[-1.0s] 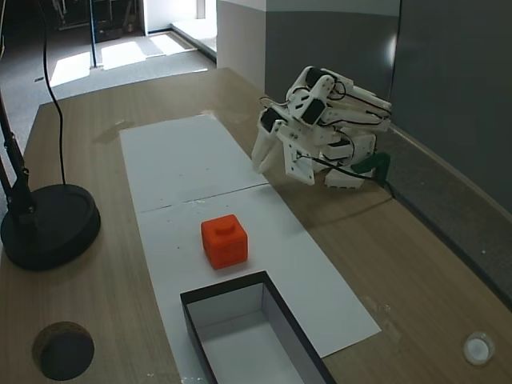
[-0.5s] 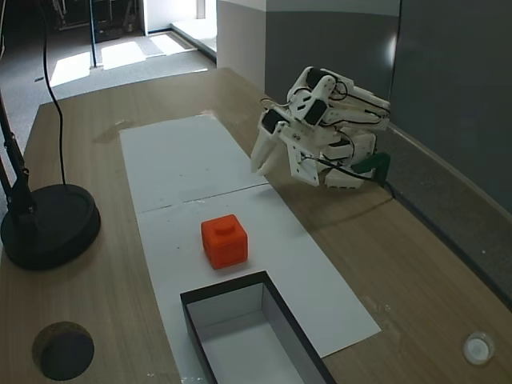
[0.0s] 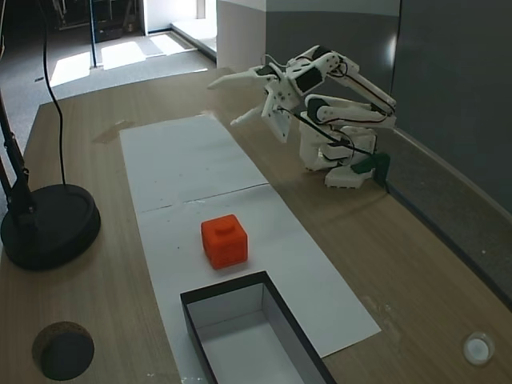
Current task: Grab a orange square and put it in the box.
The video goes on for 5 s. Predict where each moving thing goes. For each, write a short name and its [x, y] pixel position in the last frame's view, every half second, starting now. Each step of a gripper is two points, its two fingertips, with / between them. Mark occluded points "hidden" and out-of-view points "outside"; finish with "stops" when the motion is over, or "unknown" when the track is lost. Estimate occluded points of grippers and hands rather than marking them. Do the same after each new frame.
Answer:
orange cube: [224, 242] [224, 242] [224, 242] [224, 242] [224, 241] [223, 228] [219, 173] [269, 246] [288, 278] [246, 270] [247, 290]
white robot gripper: [208, 88]/[232, 123] [213, 134]/[253, 140] [198, 195]/[241, 181] [204, 223]/[243, 204] [206, 234]/[239, 217] [208, 226]/[235, 211] [207, 160]/[233, 149] [265, 235]/[277, 214] [285, 266]/[297, 242] [236, 260]/[255, 237] [224, 236]/[240, 218]

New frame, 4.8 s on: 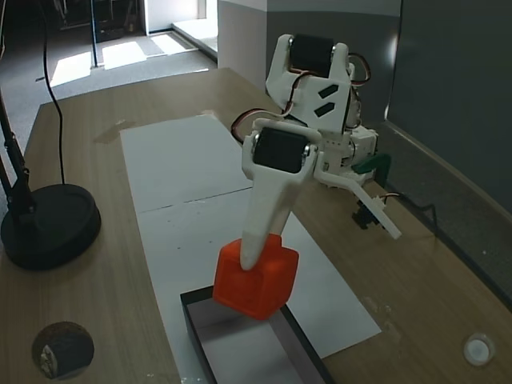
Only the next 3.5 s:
orange cube: [256, 277] [233, 309] [214, 336] stops
white robot gripper: [246, 267]/[265, 243] [190, 189]/[202, 181] [159, 104]/[164, 109] [214, 20]/[217, 25] [234, 51]/[236, 56] [226, 102]/[228, 106] [223, 151]/[226, 156] [256, 174]/[261, 177]

